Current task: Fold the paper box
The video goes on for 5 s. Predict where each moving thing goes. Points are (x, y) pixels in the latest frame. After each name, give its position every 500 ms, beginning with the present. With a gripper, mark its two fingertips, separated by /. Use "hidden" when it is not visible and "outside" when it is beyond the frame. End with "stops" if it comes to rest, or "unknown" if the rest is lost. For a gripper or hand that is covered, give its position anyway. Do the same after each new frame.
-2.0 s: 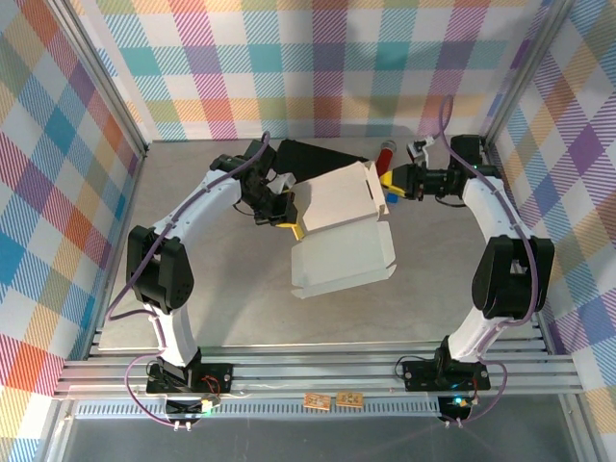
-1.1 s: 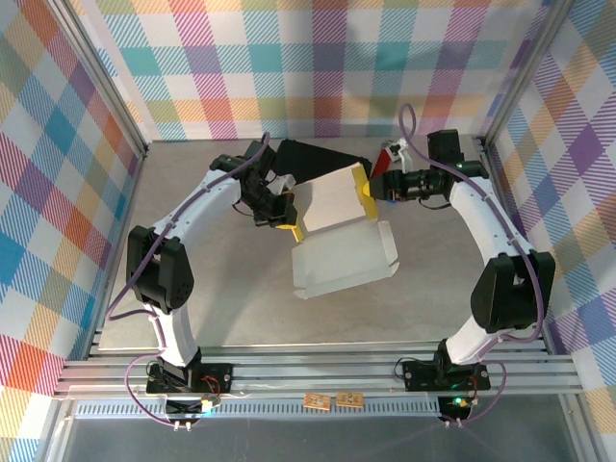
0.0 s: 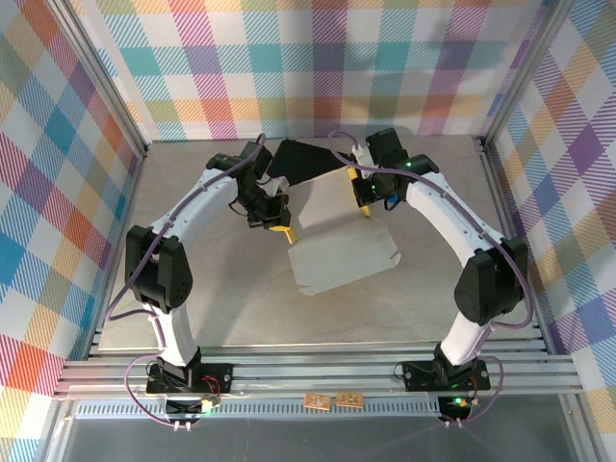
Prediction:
yellow and white paper box: (338, 228) (338, 224) (335, 225) (337, 225) (339, 222) (342, 221) (340, 224) (335, 227) (337, 226) (338, 224) (331, 218)
robot's right gripper: (358, 192)/(359, 192) (357, 188)/(358, 187) (355, 190)/(356, 190) (352, 192)/(358, 190) (361, 187)/(362, 187) (367, 185)/(368, 185) (358, 190)/(359, 190) (351, 191)/(363, 187) (354, 184)/(361, 182) (358, 181)/(359, 181) (353, 176)/(364, 172)

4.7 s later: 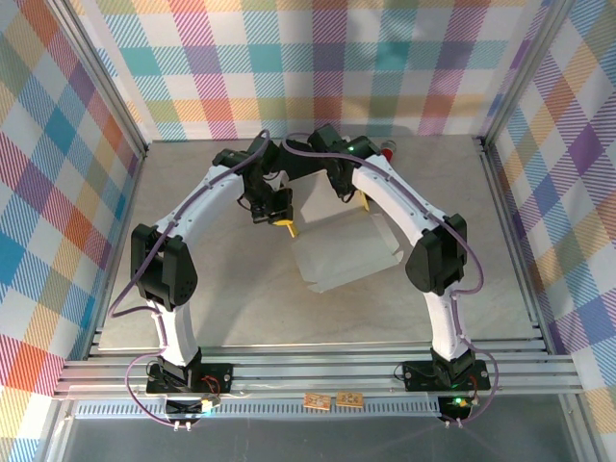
yellow and white paper box: (339, 223) (326, 214) (319, 205) (314, 197) (312, 199) (309, 204) (307, 219) (305, 237) (302, 237) (300, 243) (297, 249)
robot's left gripper: (288, 222)/(288, 222) (281, 220)/(282, 220) (270, 218)/(270, 218) (270, 217)/(270, 217) (270, 217)/(270, 217) (255, 224)/(268, 202) (229, 211)/(246, 192) (220, 225)/(234, 212) (235, 234)/(235, 234) (244, 225)/(252, 225) (245, 226)/(256, 232)
robot's right gripper: (360, 178)/(361, 178) (347, 164)/(370, 158) (368, 209)/(388, 221) (344, 225)/(355, 236) (343, 223)/(344, 223) (349, 214)/(349, 214) (337, 220)/(338, 219) (333, 221)/(333, 220) (317, 225)/(317, 224) (316, 227)/(316, 226) (318, 230)/(318, 229)

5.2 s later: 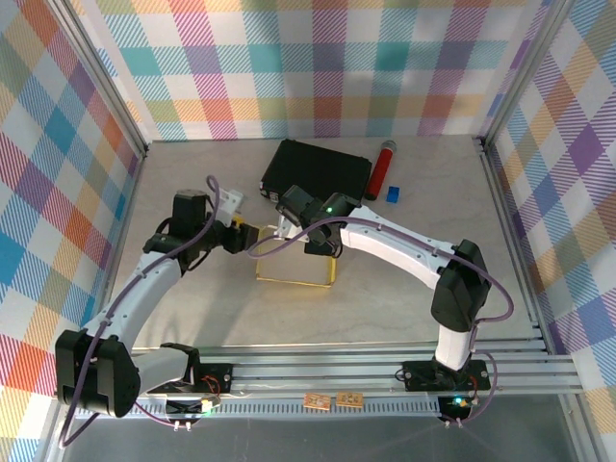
yellow and white paper box: (296, 251) (296, 251) (295, 248) (296, 248) (297, 247) (297, 246) (297, 244) (296, 242) (300, 248) (304, 255) (306, 260)
robot's left gripper: (242, 222)/(257, 230) (242, 219)/(251, 204) (249, 224)/(255, 206) (252, 208)/(257, 190) (260, 226)/(265, 208) (267, 220)/(271, 202) (267, 220)/(270, 202) (268, 211)/(270, 193) (271, 223)/(273, 205) (274, 229)/(276, 212) (271, 240)/(274, 224)

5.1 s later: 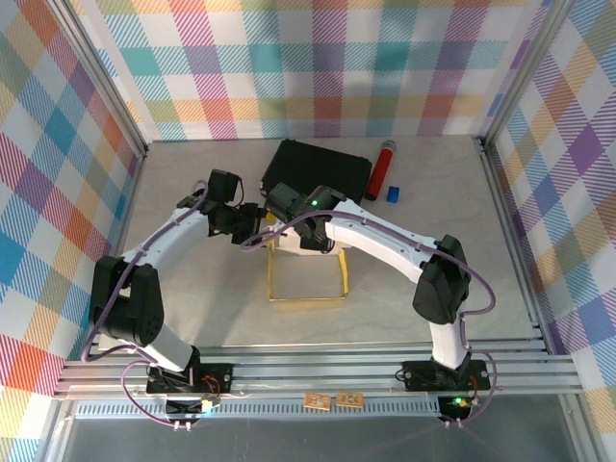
yellow and white paper box: (307, 261) (309, 253) (311, 255) (312, 254) (316, 250) (335, 247) (336, 247) (336, 247) (336, 246) (331, 246) (325, 245)
robot's left gripper: (272, 240)/(275, 224) (277, 228)/(277, 228) (277, 239)/(278, 226) (279, 233)/(280, 226) (283, 226)/(283, 226) (294, 229)/(294, 229) (295, 222)/(295, 222) (295, 223)/(295, 223) (295, 223)/(295, 222) (290, 222)/(290, 222) (283, 226)/(283, 226)
robot's right gripper: (320, 229)/(321, 228) (323, 230)/(324, 229) (323, 232)/(323, 232) (323, 233)/(323, 232) (326, 231)/(326, 231) (310, 227)/(324, 212) (400, 177)/(414, 189) (379, 196)/(385, 207) (366, 215)/(372, 224) (375, 213)/(379, 227) (385, 203)/(395, 207)

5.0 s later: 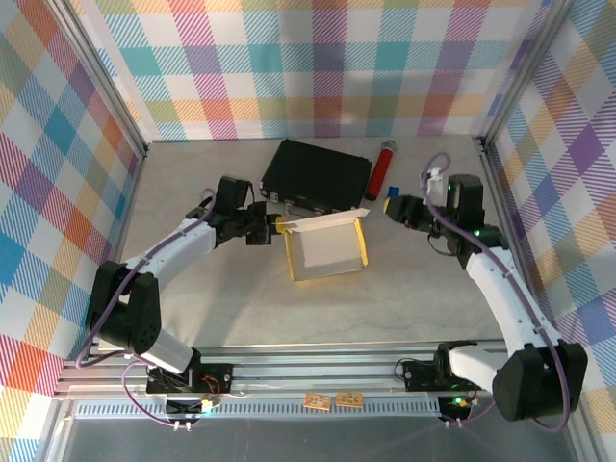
yellow and white paper box: (325, 245) (322, 244) (318, 243) (315, 245) (313, 246) (309, 244) (307, 243) (307, 247) (306, 260) (305, 266) (305, 267)
robot's left gripper: (283, 226)/(283, 226) (274, 229)/(274, 229) (273, 229)/(273, 229) (273, 229)/(273, 229) (273, 229)/(273, 229) (271, 228)/(271, 228) (270, 225)/(270, 224) (270, 227)/(270, 227) (268, 240)/(268, 240) (267, 249)/(267, 249) (268, 252)/(268, 252)
robot's right gripper: (385, 205)/(395, 207) (357, 242)/(365, 228) (351, 230)/(356, 220) (356, 223)/(364, 212) (348, 221)/(352, 214) (342, 215)/(342, 214) (338, 212)/(339, 212) (337, 220)/(339, 220) (336, 246)/(343, 248) (332, 257)/(344, 260) (342, 260)/(353, 265)

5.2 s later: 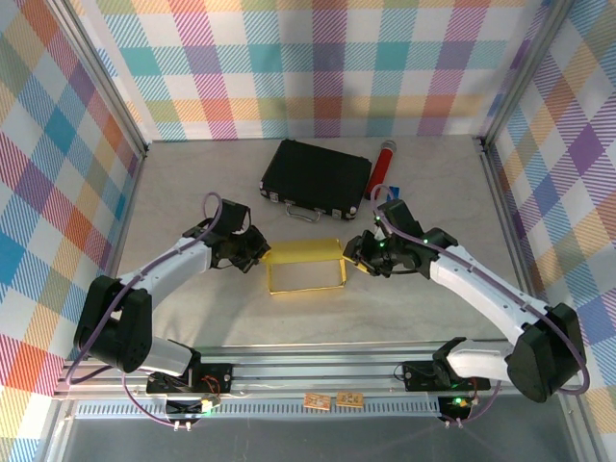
yellow and white paper box: (305, 267) (302, 269) (300, 270) (296, 270) (295, 271) (295, 267) (295, 264) stops
robot's left gripper: (267, 253)/(268, 253) (266, 263)/(267, 262) (255, 280)/(265, 273) (253, 275)/(268, 267) (255, 278)/(265, 273) (258, 271)/(259, 270) (258, 270)/(258, 270) (259, 269)/(259, 269) (256, 271)/(256, 271) stops
robot's right gripper: (345, 256)/(354, 263) (343, 258)/(350, 263) (339, 262)/(346, 265) (333, 260)/(344, 265) (329, 260)/(343, 266) (331, 254)/(345, 262) (326, 253)/(336, 260) (319, 245)/(329, 252) (337, 233)/(347, 240) (319, 237)/(330, 246) (314, 248)/(326, 257)

